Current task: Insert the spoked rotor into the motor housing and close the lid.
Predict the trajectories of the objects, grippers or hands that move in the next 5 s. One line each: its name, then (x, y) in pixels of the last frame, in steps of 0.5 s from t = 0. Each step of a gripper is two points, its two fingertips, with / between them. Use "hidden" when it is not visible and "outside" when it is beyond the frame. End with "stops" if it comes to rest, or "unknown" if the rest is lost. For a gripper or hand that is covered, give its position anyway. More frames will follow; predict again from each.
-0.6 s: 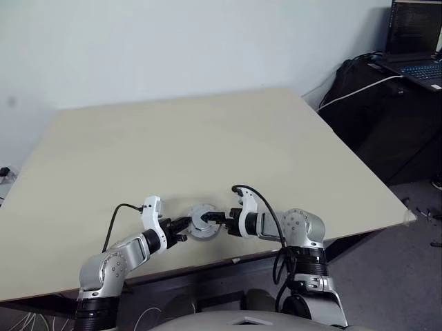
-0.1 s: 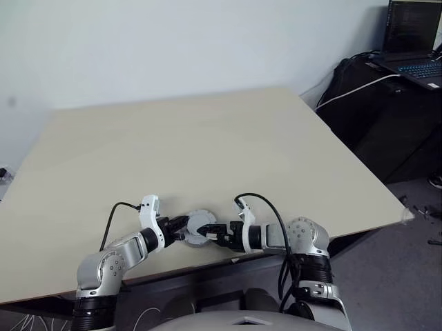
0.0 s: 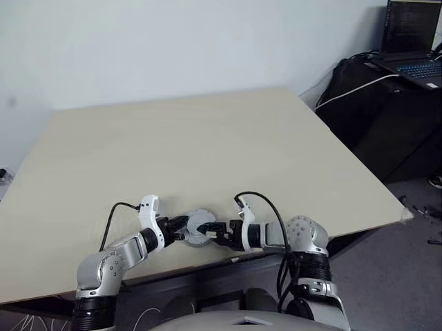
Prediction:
grey round motor housing: (200, 228) (200, 227) (199, 225) (199, 224) (199, 221) (198, 221) (197, 221) (196, 216) (194, 208) (188, 207) (184, 210)
grey round lid: (200, 225) (200, 223) (199, 222) (198, 220) (197, 219) (196, 218) (194, 218) (194, 214) (193, 205) (187, 204) (182, 207)
left gripper: (189, 217)/(189, 230) (189, 216)/(189, 230) (188, 216)/(188, 229) (188, 216)/(188, 228) (186, 215)/(187, 227) (185, 215)/(186, 227) (182, 212)/(183, 224) (180, 209)/(181, 219) (180, 212)/(182, 221) (177, 211)/(180, 221) (174, 211)/(177, 222)
right gripper: (196, 229)/(207, 236) (196, 224)/(208, 233) (197, 220)/(209, 229) (198, 216)/(209, 226) (202, 215)/(209, 222) (203, 217)/(209, 221) (203, 217)/(208, 221) (204, 212)/(208, 216) (203, 203)/(207, 208) (198, 202)/(204, 208) (195, 204)/(200, 211)

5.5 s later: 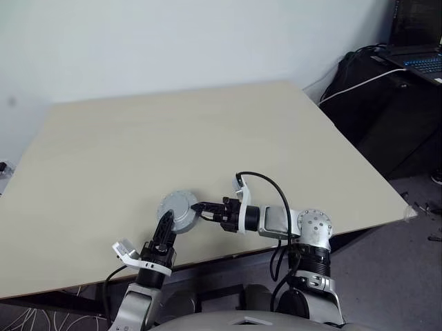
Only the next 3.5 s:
grey round motor housing: (179, 212) (182, 215) (150, 209) (146, 181) (159, 177) (161, 178) stops
grey round lid: (178, 210) (181, 212) (149, 206) (145, 178) (158, 173) (161, 175) stops
left gripper: (171, 210)/(173, 222) (175, 212)/(177, 224) (144, 208)/(146, 218) (140, 178)/(142, 188) (153, 171)/(154, 183) (154, 172)/(158, 184) (140, 189)/(155, 192) (125, 207)/(152, 200)
right gripper: (191, 206)/(197, 213) (185, 200)/(198, 212) (206, 205)/(211, 212) (222, 185)/(202, 206) (229, 189)/(209, 209) (234, 190)/(213, 209) (253, 191)/(229, 205) (272, 191)/(245, 201)

